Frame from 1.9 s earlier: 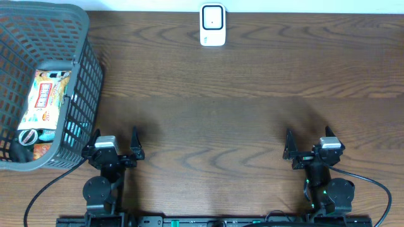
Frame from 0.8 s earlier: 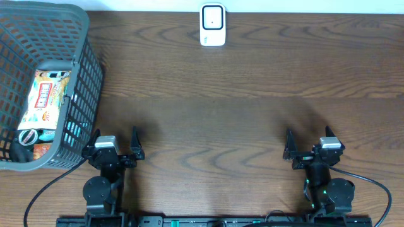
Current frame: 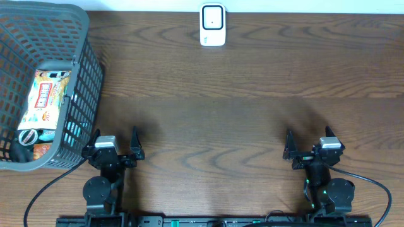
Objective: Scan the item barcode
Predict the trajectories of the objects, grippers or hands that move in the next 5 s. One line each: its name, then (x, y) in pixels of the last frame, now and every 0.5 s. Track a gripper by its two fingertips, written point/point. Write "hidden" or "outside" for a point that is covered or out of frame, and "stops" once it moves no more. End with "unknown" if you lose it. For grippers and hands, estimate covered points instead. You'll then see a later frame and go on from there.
large white and yellow wipes pack: (45, 100) (45, 100) (45, 100) hidden hidden (45, 100) (45, 100) (45, 100) (45, 100) (41, 88) (10, 44)
robot's left gripper: (101, 130)/(134, 128) (107, 129)/(139, 128) (122, 118)/(153, 130) (75, 104)/(122, 114) (70, 57)/(116, 59) outside/(22, 35) outside/(27, 67) (24, 98)/(57, 89) (38, 113)/(67, 107) (46, 111)/(57, 109) (18, 79)/(20, 79)

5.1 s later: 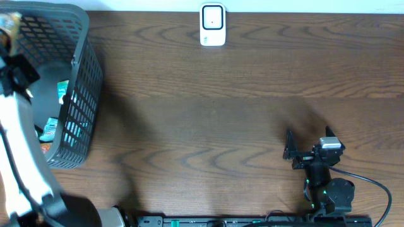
large white and yellow wipes pack: (4, 35) (24, 32) (173, 32) (224, 70) (246, 86) stops
teal crinkled pouch: (50, 129) (50, 129) (50, 129) (50, 129) (50, 129) (50, 129) (50, 129) (50, 129) (50, 129) (50, 129) (49, 96)
robot's left gripper: (8, 73)/(9, 72) (21, 28)/(22, 26) (185, 41)/(186, 40) (222, 76)/(225, 75) (229, 83)/(248, 79) (98, 33)/(124, 24) outside/(3, 79) (33, 124)/(49, 103) (54, 137)/(66, 119) (61, 132)/(64, 127) (42, 111)/(43, 109)

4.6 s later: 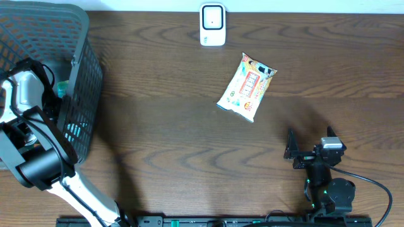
teal crinkled pouch: (50, 129) (49, 88) (47, 47) (175, 50) (199, 81) (212, 87) (217, 90) stops
robot's left gripper: (62, 130)/(63, 129) (23, 96)/(24, 93) (54, 44)/(56, 41) (180, 49)/(183, 49) (198, 75)/(201, 75) (217, 88)/(230, 89) (153, 29)/(183, 23) outside (18, 90)/(39, 72) (54, 93)/(74, 80) (62, 97)/(73, 90)

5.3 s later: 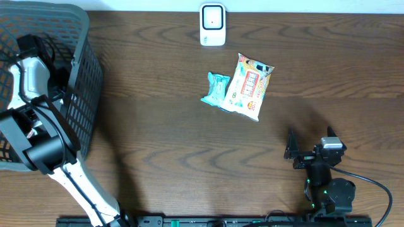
small teal tissue pack: hidden hidden (75, 27) (169, 52) (190, 81) (200, 85) stops
robot's left gripper: (64, 95)/(67, 93) (13, 54)/(18, 50) (100, 28)/(105, 25) (175, 51)/(180, 51) (190, 83)/(196, 83) (192, 84)/(211, 86) (64, 12)/outside (0, 104)/(20, 79) (35, 138)/(47, 117) (45, 151)/(56, 131) (51, 151)/(55, 144)

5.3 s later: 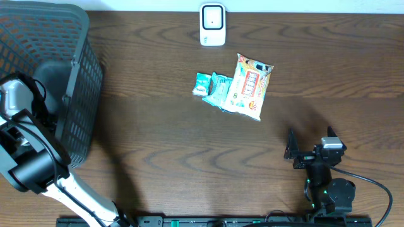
large white and yellow wipes pack: (249, 87) (249, 87) (249, 87) (249, 87) (249, 87) (249, 87) (255, 88) (269, 90) (274, 91) stops
teal crinkled pouch: (219, 91) (219, 91) (219, 91) (219, 91) (219, 91) (219, 91) (225, 93) (240, 97) (245, 98) stops
small teal tissue pack: (202, 84) (202, 84) (202, 84) (202, 84) (202, 84) (203, 85) (209, 87) (223, 91) (228, 93) stops
small orange tissue pack: hidden hidden hidden hidden hidden (182, 82) (189, 86) (194, 88) (199, 89) (203, 90) (203, 90)
robot's left gripper: (52, 149)/(53, 148) (16, 87)/(17, 85) (76, 24)/(78, 23) (174, 46)/(176, 46) (174, 73)/(175, 73) (185, 81)/(187, 81) (201, 88)/(202, 88) (204, 89)/(205, 89) (197, 88)/(200, 88) (205, 90)/(217, 91) (149, 27)/(167, 26)

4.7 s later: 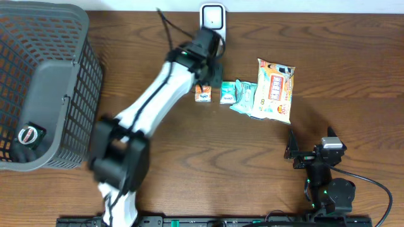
robot's left gripper: (207, 72)/(220, 73) (66, 26)/(89, 17) outside/(6, 94) (11, 141)/(26, 118) (22, 144)/(37, 121) (24, 149)/(37, 126) (25, 144)/(34, 127) (37, 138)/(46, 122) (58, 117)/(71, 101) (51, 119)/(67, 100) (57, 119)/(69, 103)

